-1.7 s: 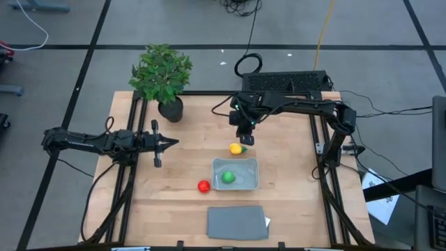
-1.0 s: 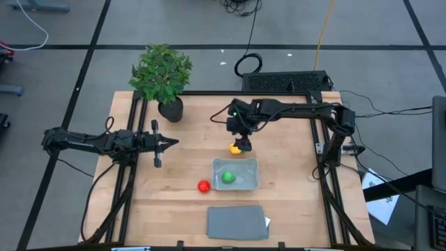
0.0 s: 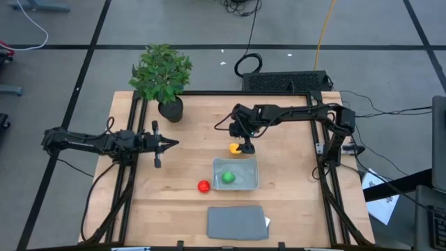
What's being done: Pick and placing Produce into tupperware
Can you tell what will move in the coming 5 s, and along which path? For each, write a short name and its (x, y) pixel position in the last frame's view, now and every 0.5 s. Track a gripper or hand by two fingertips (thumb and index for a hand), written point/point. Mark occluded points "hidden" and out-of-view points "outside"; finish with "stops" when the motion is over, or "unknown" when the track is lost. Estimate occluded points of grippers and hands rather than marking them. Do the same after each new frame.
yellow toy pineapple: (238, 149) (238, 149) (238, 149) (238, 150) (238, 151) (237, 147) (235, 141) (235, 135) (238, 135) (238, 149) (239, 159)
robot's right gripper: (236, 150)/(234, 136) (237, 153)/(235, 139) (236, 154)/(234, 141) (235, 157)/(232, 144) (235, 158)/(233, 148) (234, 154)/(233, 148) (233, 147)/(231, 140) (231, 141)/(229, 133) (234, 139)/(233, 131) (237, 157)/(234, 149) (237, 165)/(235, 158)

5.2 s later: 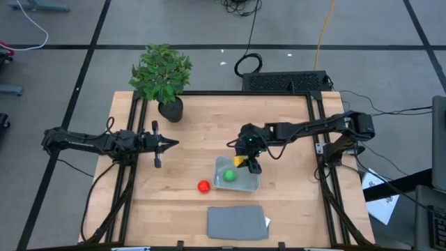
yellow toy pineapple: (240, 160) (242, 167) (242, 170) stops
robot's right gripper: (237, 167)/(235, 159) (239, 174)/(236, 166) (240, 176)/(237, 168) (240, 178)/(237, 171) (241, 179)/(237, 172) (241, 180)/(236, 170) (239, 183)/(234, 172) (238, 174)/(234, 164) (235, 165)/(235, 164) (236, 156)/(236, 156) (252, 139)/(252, 139)

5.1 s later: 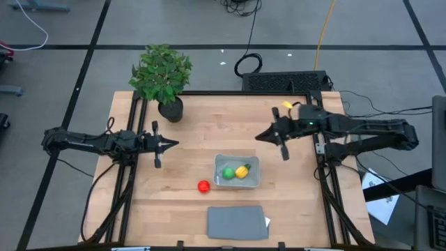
robot's left gripper: (179, 143)/(179, 143) (179, 143)/(179, 143) (179, 143)/(179, 143) (179, 143)/(179, 143) (179, 142)/(179, 143) (179, 142)/(179, 143) (180, 144)/(180, 145) (185, 144)/(185, 145) (195, 149)/(194, 150) (198, 152)/(198, 153) (205, 162)/(205, 163)
robot's right gripper: (256, 138)/(256, 138) (268, 140)/(268, 140) (276, 137)/(276, 137) (276, 142)/(276, 142) (276, 144)/(276, 144) stops

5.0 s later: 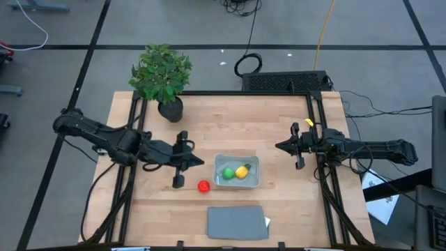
robot's left gripper: (205, 162)/(205, 163) (204, 164)/(204, 165) (201, 176)/(202, 176) (197, 185)/(197, 186) (198, 182)/(198, 182) (201, 180)/(201, 181) (201, 180)/(201, 184) (200, 176)/(200, 191) (203, 176)/(202, 193) (205, 179)/(204, 196) (206, 180)/(204, 197)

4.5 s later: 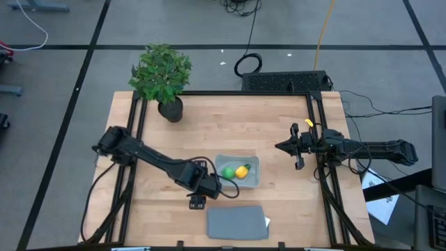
red toy tomato: hidden hidden hidden hidden hidden hidden hidden hidden (213, 164) (223, 159) (238, 158)
human hand: outside outside outside outside outside outside outside (30, 175)/(25, 185) (92, 103)/(87, 113) (138, 53)/(133, 62) (172, 36)/(167, 44)
robot's left gripper: (205, 179)/(204, 196) (206, 180)/(204, 197) (206, 181)/(205, 197) (207, 180)/(205, 197) (207, 181)/(205, 194) (206, 181)/(204, 194) (208, 175)/(206, 186) (214, 165)/(211, 177) (216, 157)/(213, 169) (228, 149)/(225, 162) (243, 152)/(240, 165)

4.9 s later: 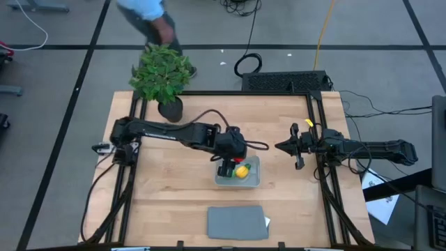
red toy tomato: (238, 157) (242, 161) (246, 165) (250, 169) (251, 170) (250, 173) stops
robot's left gripper: (242, 149)/(240, 162) (251, 162)/(247, 174) (252, 163)/(248, 174) (255, 164)/(251, 175) (255, 166)/(251, 177) (255, 167)/(251, 178) (255, 166)/(250, 178) (245, 148)/(241, 158) (221, 147)/(221, 147) (203, 136)/(203, 136) (198, 141)/(198, 141)

